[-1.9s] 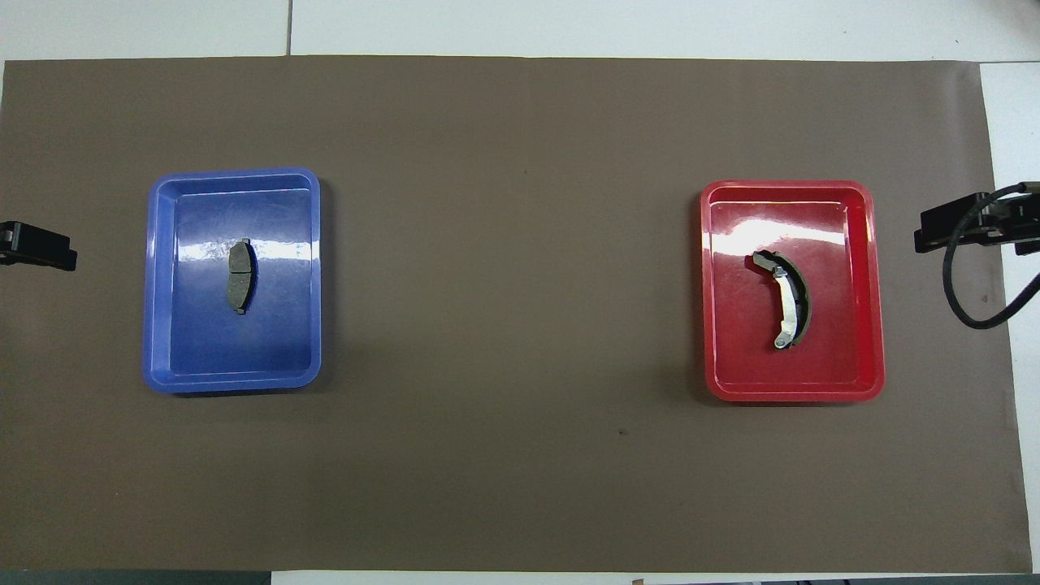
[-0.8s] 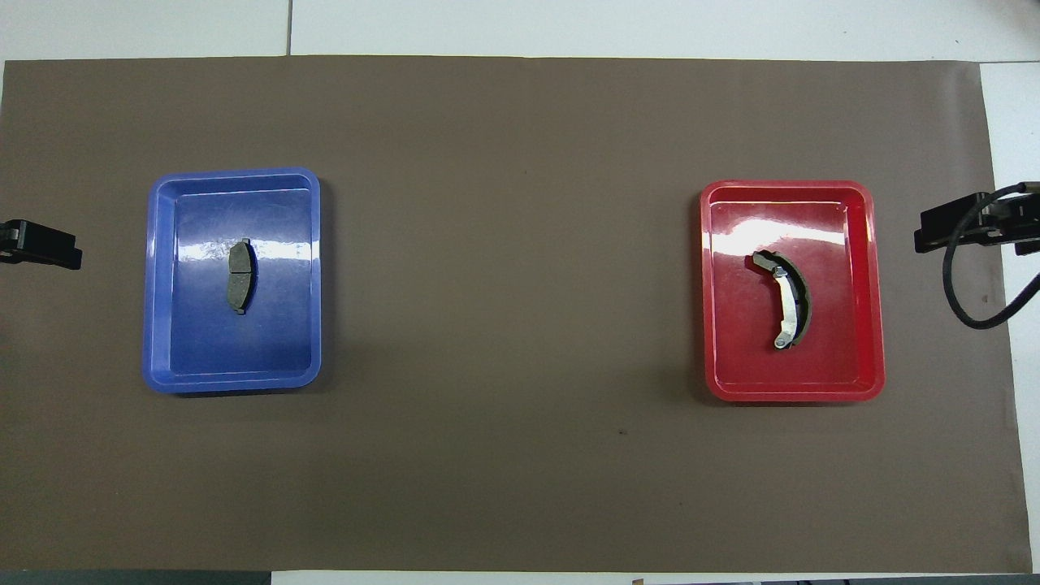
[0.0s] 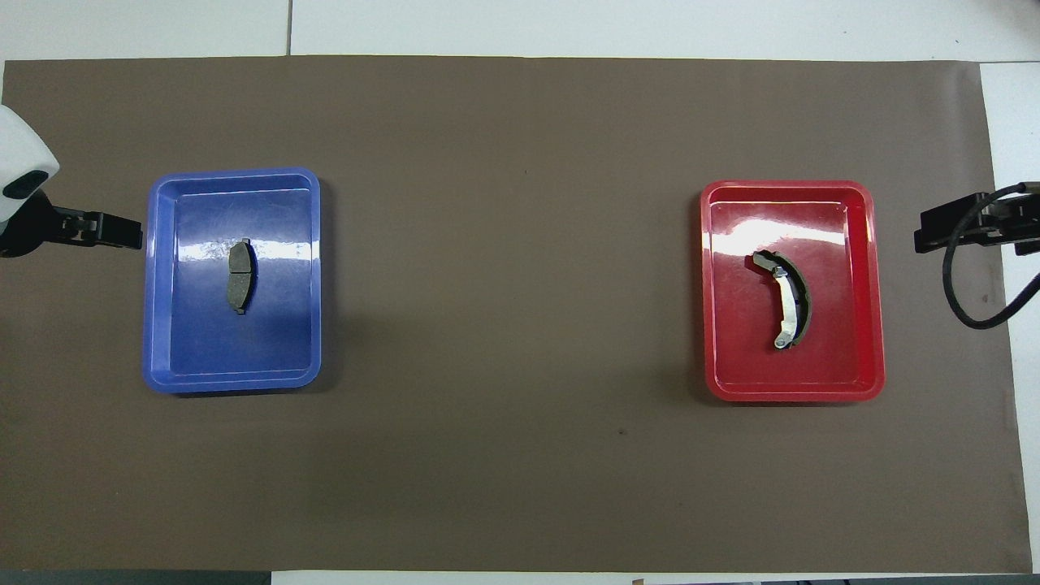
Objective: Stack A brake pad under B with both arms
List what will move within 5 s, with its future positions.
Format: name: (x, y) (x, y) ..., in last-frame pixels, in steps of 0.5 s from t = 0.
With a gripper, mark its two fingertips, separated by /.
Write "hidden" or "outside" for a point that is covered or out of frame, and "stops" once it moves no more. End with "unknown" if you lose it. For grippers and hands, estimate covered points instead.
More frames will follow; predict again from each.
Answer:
small dark brake pad: (241, 276) (241, 276) (241, 276) (241, 276) (235, 272) (267, 252) (390, 263) (460, 286) (468, 289) stops
curved black and silver brake shoe: (786, 297) (786, 297) (786, 297) (786, 297) (786, 297) (786, 297) (786, 297) (791, 290) (772, 267) (698, 264) (587, 264)
robot's left gripper: (127, 236)/(46, 231) (196, 237)/(128, 230) (237, 249)/(177, 241) (255, 273)/(198, 266) (243, 267)/(218, 265) (268, 247)/(242, 243) (401, 251)/(376, 248) (472, 277)/(449, 274) (488, 285)/(443, 279) (425, 258)/(364, 259) (252, 245)/(183, 243)
robot's right gripper: (1020, 242)/(925, 241) (1007, 254)/(914, 252) (915, 280)/(840, 280) (840, 277)/(779, 287) (834, 287)/(778, 300) (822, 291)/(768, 303) (811, 294)/(773, 303) (806, 291)/(781, 297) (804, 266)/(777, 270) (715, 265)/(686, 265) (598, 268)/(570, 268)

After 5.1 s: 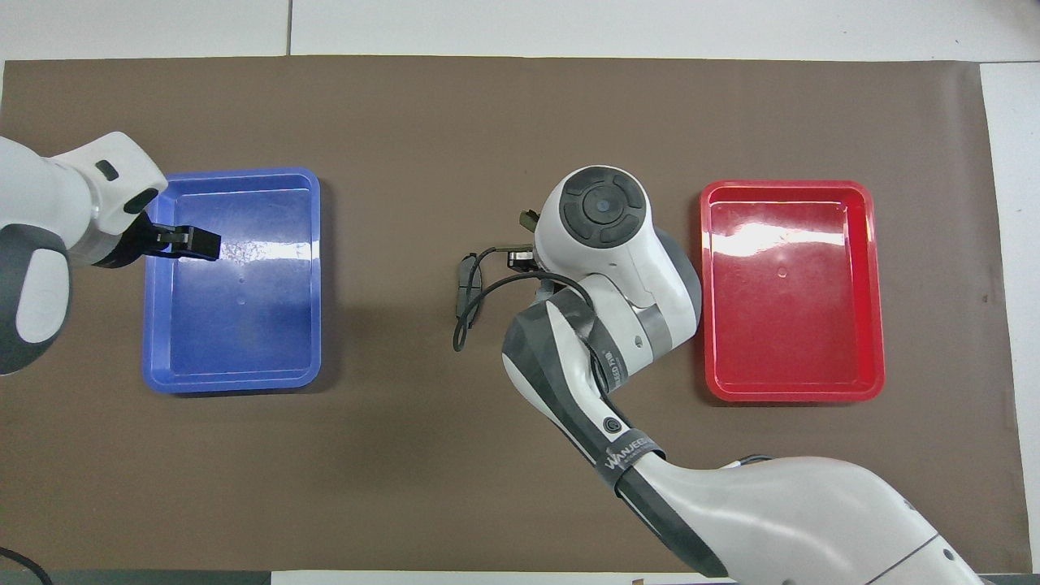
curved black and silver brake shoe: (552, 263) hidden (478, 284) (475, 286) (472, 289) stops
robot's left gripper: (205, 248)/(132, 245) (110, 244)/(29, 240) (96, 243)/(14, 240) (97, 245)/(15, 242) (98, 245)/(16, 242) (98, 245)/(16, 242) (100, 245)/(18, 242) stops
robot's right gripper: (570, 267)/(542, 267) (518, 283)/(492, 281) (507, 284)/(480, 282) (499, 291)/(473, 290) (495, 290)/(469, 287) (493, 295)/(467, 293) (493, 298)/(467, 296) (508, 298)/(451, 293) (573, 249)/(510, 237) (763, 209)/(689, 196) (939, 227)/(853, 215)

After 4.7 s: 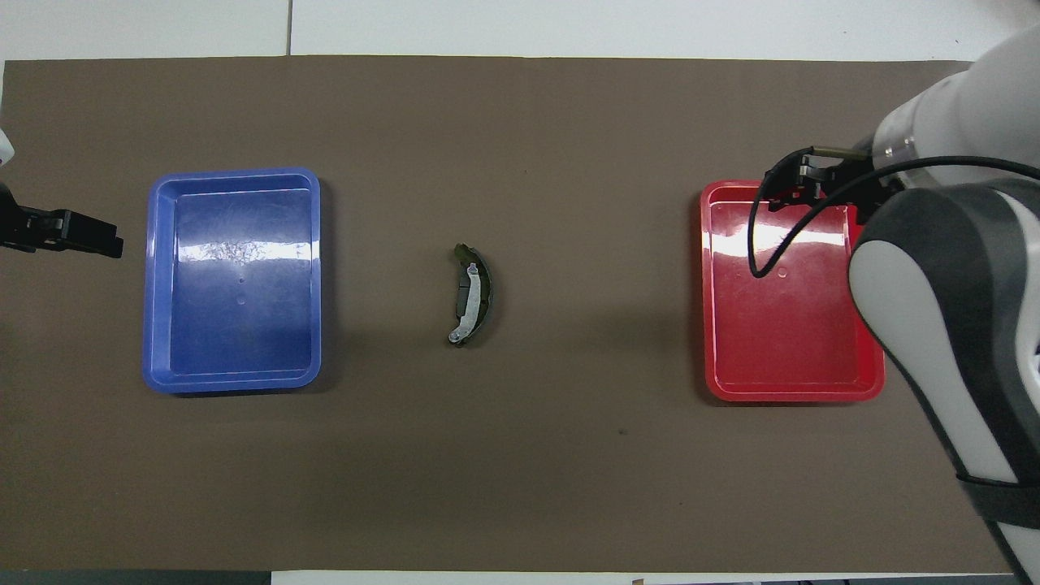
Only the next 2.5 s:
robot's right gripper: (852, 213)/(772, 200) (994, 247)/(904, 232) (1005, 261)/(913, 247) (1003, 260)/(911, 246) (1008, 262)/(915, 248) (1012, 264)/(917, 255)

